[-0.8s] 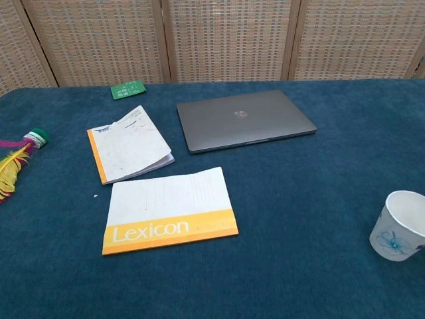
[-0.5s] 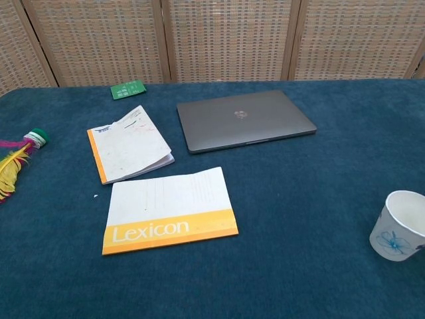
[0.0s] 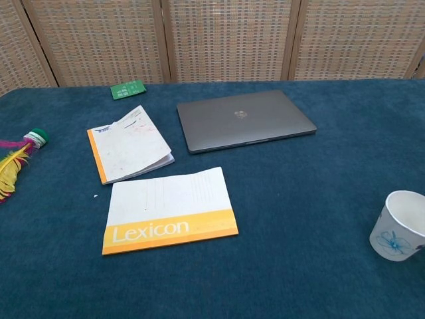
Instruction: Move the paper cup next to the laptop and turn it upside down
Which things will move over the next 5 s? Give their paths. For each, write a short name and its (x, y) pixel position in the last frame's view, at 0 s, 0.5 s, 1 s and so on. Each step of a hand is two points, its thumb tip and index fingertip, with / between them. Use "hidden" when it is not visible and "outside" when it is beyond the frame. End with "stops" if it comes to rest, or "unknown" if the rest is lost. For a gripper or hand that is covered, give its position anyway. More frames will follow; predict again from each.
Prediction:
white floral paper cup: (401, 226) (401, 226) (401, 226) (401, 226) (400, 225) (383, 211) (337, 177) (295, 161) (283, 166) (300, 173) (313, 178)
five-fingered robot hand: outside (424, 223)/(410, 142) (424, 245)/(368, 171) (417, 247)/(372, 182) (413, 245)/(379, 191) (393, 227)/(369, 181) (343, 192)/(330, 148) (298, 173)/(294, 132) (285, 176)/(283, 137) (302, 183)/(295, 140) (309, 193)/(297, 145)

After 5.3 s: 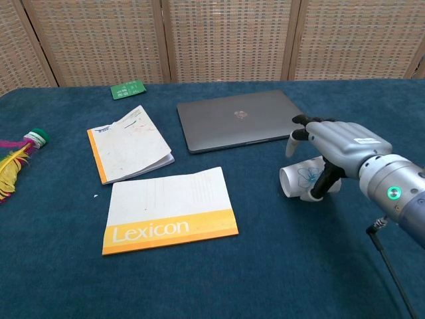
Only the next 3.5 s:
white floral paper cup: (311, 177) (311, 178) (309, 177) (295, 170) (268, 158) (276, 174) (290, 177) (297, 180)
five-fingered robot hand: (301, 197)/(288, 155) (297, 200)/(285, 161) (292, 198)/(285, 164) (276, 183)/(276, 151) (249, 158)/(260, 128) (259, 175)/(267, 146) (284, 181)/(289, 143) (305, 181)/(310, 124)

